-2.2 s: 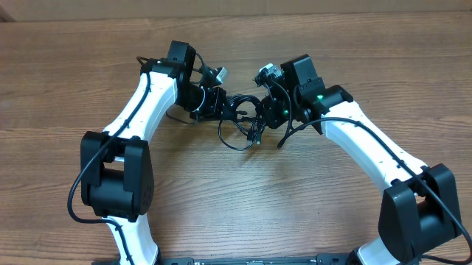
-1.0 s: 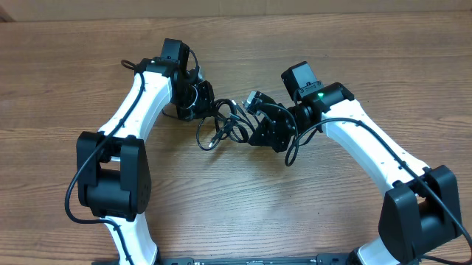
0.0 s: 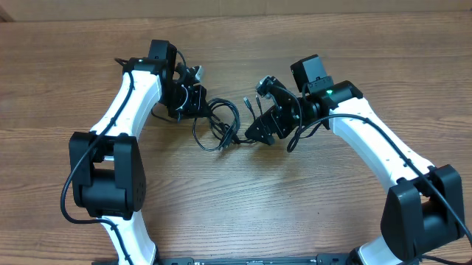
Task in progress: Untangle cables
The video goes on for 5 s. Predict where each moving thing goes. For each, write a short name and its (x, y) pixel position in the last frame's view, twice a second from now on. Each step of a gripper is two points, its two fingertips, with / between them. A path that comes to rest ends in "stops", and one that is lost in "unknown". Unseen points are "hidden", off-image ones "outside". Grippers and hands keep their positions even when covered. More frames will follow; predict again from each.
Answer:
tangled black cable bundle: (226, 125) (235, 128) (229, 127) (233, 125) (239, 127) (246, 130) (246, 130) (248, 133) (247, 133) (233, 134) (235, 134)
robot's left gripper: (211, 113)/(211, 113) (221, 114)/(221, 114) (217, 111)/(217, 111) (217, 110)/(217, 110) (231, 108)/(231, 108) (233, 112)/(233, 112) (234, 113)/(234, 113) (230, 120)/(230, 120) (226, 122)/(227, 122) (215, 126)/(215, 126) (214, 124)/(214, 124)
robot's right gripper: (249, 135)/(267, 118) (252, 131)/(272, 115) (244, 136)/(258, 123) (243, 138)/(255, 127) (244, 133)/(256, 122) (245, 125)/(257, 113) (251, 118)/(252, 118) (254, 119)/(254, 119) (260, 116)/(260, 116) (283, 106)/(283, 106) (269, 110)/(276, 108)

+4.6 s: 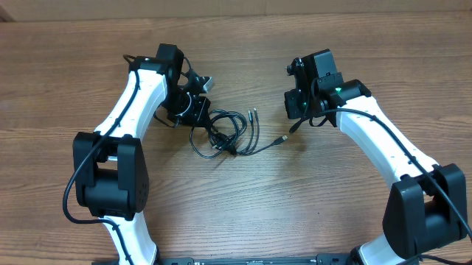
tangled black cable bundle: (230, 135) (236, 134) (240, 133) (242, 132) (243, 131) (242, 132) (237, 136) (238, 144) (235, 142) (234, 139) (235, 136)
robot's left gripper: (210, 125)/(210, 125) (219, 123)/(219, 123) (227, 120)/(227, 120) (229, 120)/(229, 120) (233, 118)/(233, 118) (232, 118)/(232, 118) (217, 124)/(217, 124) (225, 134)/(225, 134) (222, 130)/(222, 130) (223, 125)/(223, 125) (224, 121)/(224, 121)
robot's right gripper: (290, 104)/(291, 104) (261, 113)/(269, 111) (249, 122)/(259, 117) (253, 123)/(270, 112) (259, 119)/(264, 115) (261, 118)/(261, 118) (282, 111)/(282, 111) (252, 123)/(268, 113) (249, 130)/(254, 125) stops

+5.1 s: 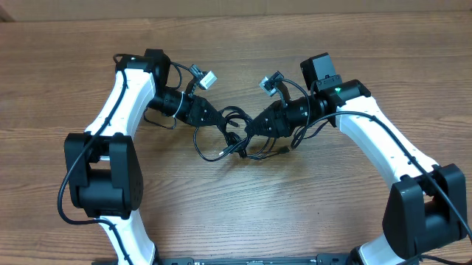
tangled black cable bundle: (235, 135) (237, 138) (235, 137) (240, 134) (243, 135) (242, 138) (244, 131) (240, 131) stops
robot's left gripper: (224, 121)/(224, 121) (228, 120)/(228, 120) (229, 120)/(229, 120) (235, 120)/(235, 120) (238, 122)/(238, 122) (232, 126)/(232, 126) (228, 128)/(228, 128) (222, 130)/(223, 130) (222, 130)/(222, 130) (225, 128)/(225, 128) (226, 127)/(226, 128)
robot's right gripper: (248, 130)/(251, 126) (243, 133)/(246, 127) (239, 139)/(244, 131) (238, 136)/(243, 128) (245, 130)/(246, 129) (258, 130)/(258, 130) (278, 123)/(278, 123) (307, 104)/(307, 104) (255, 124)/(277, 113) (255, 124)/(271, 112) (255, 120)/(271, 109)

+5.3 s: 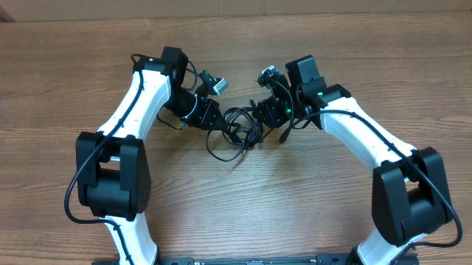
tangled black cable bundle: (240, 130) (240, 130) (240, 129) (256, 126) (277, 131) (285, 130) (288, 128) (288, 128) (288, 128) (288, 128) (293, 133)
robot's left gripper: (226, 127)/(226, 127) (226, 127)/(226, 127) (226, 125)/(227, 125) (231, 125)/(232, 126) (219, 126)/(231, 128) (219, 127)/(231, 129) (219, 127)/(231, 129) (216, 127)/(230, 130) (217, 124)/(230, 127) (218, 120)/(231, 122) (217, 119)/(231, 121)
robot's right gripper: (255, 115)/(266, 107) (253, 117)/(254, 116) (261, 117)/(261, 117) (286, 120)/(286, 120) (311, 134)/(311, 134) (297, 102)/(297, 102) (284, 99)/(302, 99) (298, 99)/(336, 100) (288, 125)/(315, 123) (267, 132)/(291, 135) (268, 133)/(291, 140)

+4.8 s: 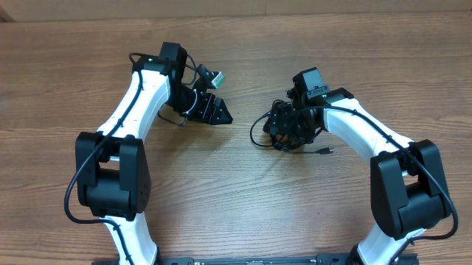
tangled black cable bundle: (288, 128) (301, 140) (304, 140) (304, 139) (304, 139) (303, 138) (293, 121) (277, 109) (249, 107) (244, 111) (231, 132)
robot's left gripper: (218, 119)/(231, 121) (217, 119)/(231, 121) (217, 119)/(230, 122) (216, 120)/(230, 122) (216, 120)/(230, 122) (217, 120)/(230, 122) (222, 125)/(228, 126) (231, 105)/(240, 106) (234, 102)/(238, 101) (232, 106)/(233, 106) (217, 126)/(218, 127)
robot's right gripper: (266, 130)/(289, 136) (284, 132)/(313, 146) (283, 121)/(313, 133) (294, 125)/(325, 135) (294, 134)/(318, 143) (306, 145)/(307, 145) (300, 123)/(301, 123) (280, 111)/(281, 111) (251, 111)/(251, 111) (242, 115)/(265, 113) (248, 107)/(271, 99)

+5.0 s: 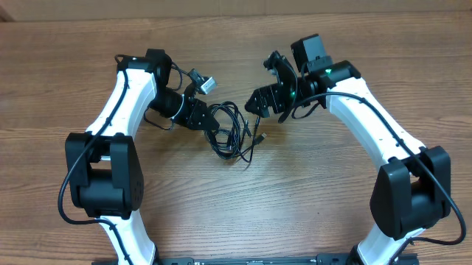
tangled black cable bundle: (231, 132) (238, 128) (245, 134) (246, 132) (242, 133) (241, 133) (242, 132) (244, 130) (246, 121) (250, 119) (255, 115)
robot's left gripper: (217, 126)/(218, 127) (225, 123)/(225, 123) (234, 127)/(235, 127) (238, 121)/(239, 122) (235, 121)/(235, 121) (232, 122)/(232, 122) (231, 126)/(232, 126) (238, 118)/(238, 118) (240, 107)/(240, 107) (241, 111)/(241, 111) (240, 116)/(240, 116)
robot's right gripper: (248, 107)/(271, 99) (244, 112)/(266, 100) (244, 104)/(267, 90) (247, 106)/(270, 92) (246, 113)/(269, 99) (242, 115)/(265, 100) (246, 111)/(270, 95) (244, 108)/(267, 93) (242, 99)/(266, 82) (260, 93)/(287, 78) (300, 83)/(329, 75)

